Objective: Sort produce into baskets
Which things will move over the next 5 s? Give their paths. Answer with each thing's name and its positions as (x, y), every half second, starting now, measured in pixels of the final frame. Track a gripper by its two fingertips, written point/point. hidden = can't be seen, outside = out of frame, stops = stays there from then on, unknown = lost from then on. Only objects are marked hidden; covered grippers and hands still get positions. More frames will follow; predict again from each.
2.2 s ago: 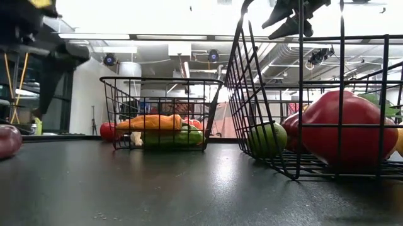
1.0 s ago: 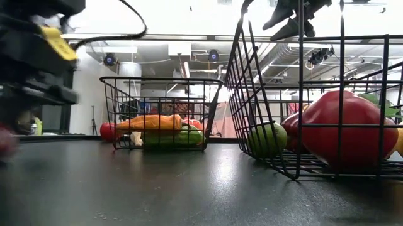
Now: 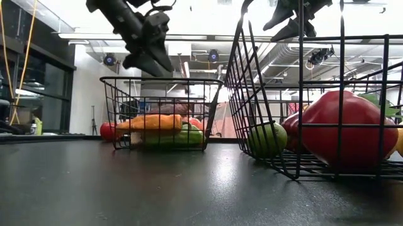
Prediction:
purple sweet potato: (167, 114) (159, 126) (154, 133) stops
left gripper: (163, 77)/(173, 71) (160, 48)/(170, 35) (156, 31)/(164, 14) (154, 31)/(164, 16) (155, 31)/(164, 16) (155, 30)/(163, 16) (153, 36)/(162, 22) stops
right gripper: (263, 30)/(270, 41) (289, 62)/(303, 66) (309, 96)/(327, 98) (320, 100)/(343, 98) (322, 100)/(342, 94) (324, 124)/(360, 120) (320, 132)/(358, 131) (318, 133)/(354, 133) (315, 135)/(351, 135) (311, 135)/(342, 135) (309, 136)/(336, 136)

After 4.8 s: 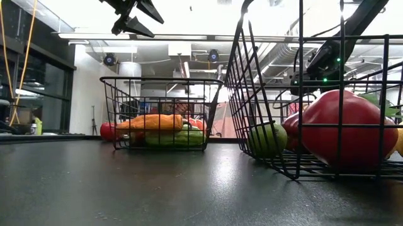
red bell pepper: hidden hidden hidden (294, 89) (267, 80) (233, 69) (198, 58) (195, 67) (159, 111) stops
left gripper: (154, 36)/(164, 23) (154, 36)/(164, 23) (154, 36)/(164, 23) (154, 36)/(163, 25) (153, 37)/(162, 26) (152, 37)/(160, 27) (150, 38)/(159, 28) (150, 38)/(159, 28) (144, 40)/(153, 30) (128, 87)/(144, 82) (116, 125)/(137, 125)
right gripper: (309, 136)/(337, 136) (309, 136)/(335, 136) (309, 136)/(333, 136) (290, 95)/(311, 98) (255, 76)/(277, 82) (219, 64)/(240, 75) (183, 53)/(203, 68) (178, 60)/(200, 78) (178, 49)/(195, 76) (179, 45)/(194, 73) (180, 43)/(193, 70)

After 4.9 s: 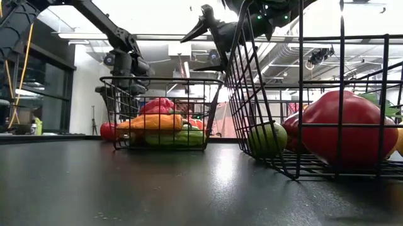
red tomato: (110, 131) (110, 131) (109, 131) (106, 131) (119, 103) (144, 52) (183, 28) (235, 23) (255, 28) (269, 55) (296, 91)
red tomato: (349, 129) (349, 129) (349, 129) (349, 129) (349, 129) (349, 129) (349, 129) (349, 129) (349, 129) (353, 129) (359, 128)
left gripper: (116, 124)/(137, 124) (116, 126)/(137, 126) (109, 129)/(134, 129) (97, 137)/(125, 136) (109, 107)/(130, 108) (136, 56)/(154, 51) (182, 40)/(193, 22) (242, 42)/(248, 9) (266, 52)/(268, 8) (242, 41)/(244, 9) (204, 12)/(207, 3)
right gripper: (180, 42)/(193, 70) (181, 44)/(194, 71) (181, 45)/(195, 72) (181, 46)/(195, 72) (181, 44)/(196, 70) (194, 26)/(205, 53) (221, 11)/(232, 36) (252, 3)/(259, 30) (259, 3)/(268, 30) (272, 36)/(289, 54) (300, 87)/(326, 92)

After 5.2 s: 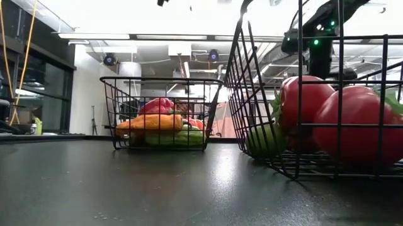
round orange fruit: hidden hidden hidden hidden hidden hidden hidden hidden (271, 77) (287, 36) (277, 36)
left gripper: (189, 0)/(192, 0) outside (132, 3)/(135, 0) (130, 6)/(135, 0) (126, 11)/(132, 0) (124, 14)/(130, 0) (124, 13)/(130, 0) (125, 12)/(131, 0) (132, 18)/(138, 0) (148, 13)/(153, 0) outside
right gripper: (312, 108)/(340, 107) (305, 120)/(334, 119) (298, 129)/(327, 129) (292, 134)/(321, 134) (289, 136)/(315, 136) (288, 136)/(311, 136) (287, 132)/(308, 132) (286, 121)/(307, 121) (260, 70)/(283, 78) (276, 21)/(302, 41) (265, 23)/(291, 41)

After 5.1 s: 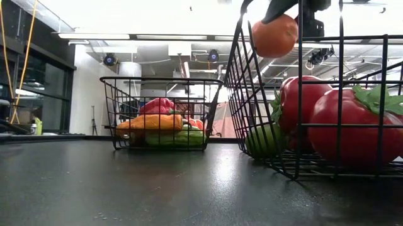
red tomato: (307, 105) (307, 105) (307, 105) (308, 112) (308, 115) stops
red tomato: (358, 128) (358, 128) (358, 128) (366, 127) (369, 127) stops
round orange fruit: (275, 36) (293, 24) (278, 36) (269, 94) (266, 120) (268, 124) (270, 128) stops
right gripper: (263, 23)/(288, 41) (277, 0)/(305, 39) (264, 21)/(290, 45) (264, 10)/(280, 51) (262, 11)/(274, 56) (260, 22)/(271, 58) (258, 32)/(267, 61) (256, 32)/(268, 62) stops

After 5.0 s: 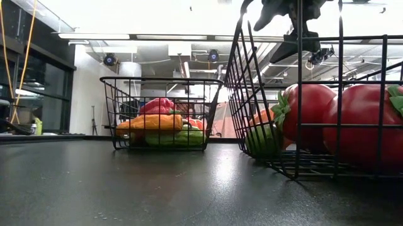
small red strawberry: hidden hidden hidden hidden hidden hidden hidden (279, 71) (249, 118) stops
left gripper: outside outside outside outside outside (198, 0)/(201, 0) (260, 6)/(263, 0) (257, 36)/(264, 10) (161, 60)/(167, 43) outside outside
right gripper: (254, 31)/(269, 62) (253, 33)/(269, 63) (253, 35)/(268, 63) (253, 30)/(267, 58) (254, 18)/(265, 43) (255, 5)/(263, 28) (264, 0)/(277, 0) outside outside (264, 0)/(275, 8) (268, 0)/(282, 16)

